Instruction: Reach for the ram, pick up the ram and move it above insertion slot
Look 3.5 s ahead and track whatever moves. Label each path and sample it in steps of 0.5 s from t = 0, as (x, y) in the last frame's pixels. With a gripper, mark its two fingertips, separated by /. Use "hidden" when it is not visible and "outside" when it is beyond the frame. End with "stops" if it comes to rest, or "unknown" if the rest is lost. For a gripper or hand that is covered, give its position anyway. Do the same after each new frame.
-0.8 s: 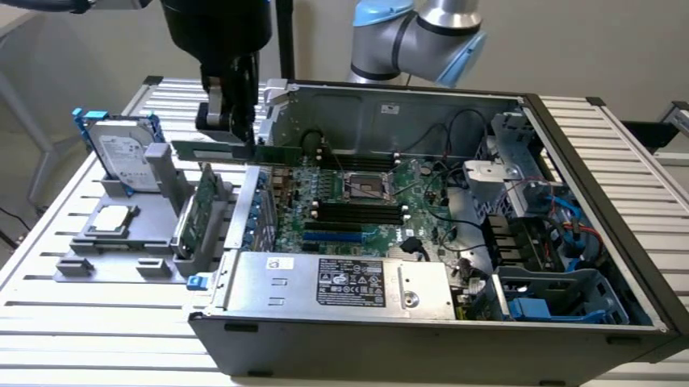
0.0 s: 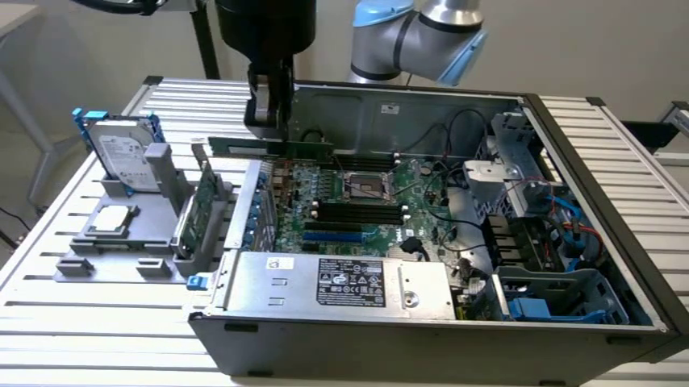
green RAM stick: (271, 149) (285, 144) (298, 139) (313, 135) (331, 132) (347, 131) (358, 130) (367, 128)
black robot gripper: (276, 152)/(277, 146) (290, 147)/(291, 142) (302, 142)/(303, 137) (317, 138)/(318, 132) (335, 134)/(336, 129) (352, 134)/(352, 128) (364, 132)/(364, 127) (372, 130)/(374, 125)

